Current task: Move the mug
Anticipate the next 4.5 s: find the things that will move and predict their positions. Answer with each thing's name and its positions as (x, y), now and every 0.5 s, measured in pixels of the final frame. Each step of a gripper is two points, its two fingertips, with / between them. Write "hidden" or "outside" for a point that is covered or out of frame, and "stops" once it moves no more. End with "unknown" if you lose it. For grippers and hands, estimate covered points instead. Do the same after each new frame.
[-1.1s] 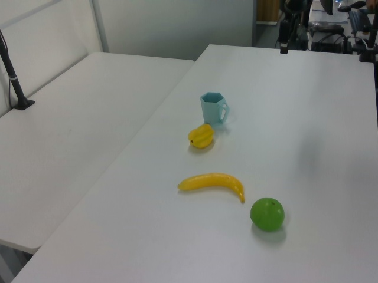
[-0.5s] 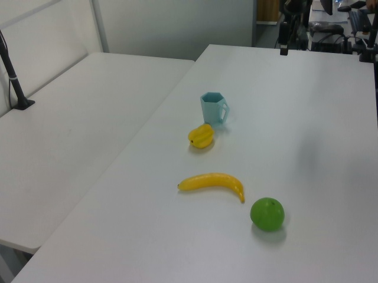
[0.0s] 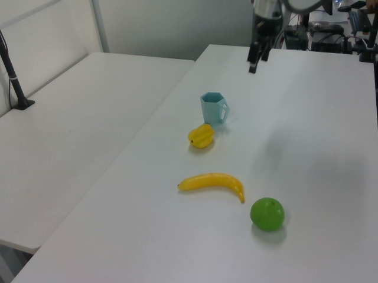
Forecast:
light blue hexagonal mug: (214, 108) (214, 108) (214, 108) (213, 108) (218, 102) (239, 106) (263, 117) (274, 118) (277, 118) (277, 119)
gripper: (264, 64)/(253, 75) (237, 98)/(223, 108) (231, 115)/(223, 124) (223, 115)/(218, 120) (225, 111)/(222, 114) (263, 105)/(260, 108) (283, 124)/(280, 128) (283, 121)/(277, 132) (295, 115)/(286, 132) (289, 78)/(281, 94)

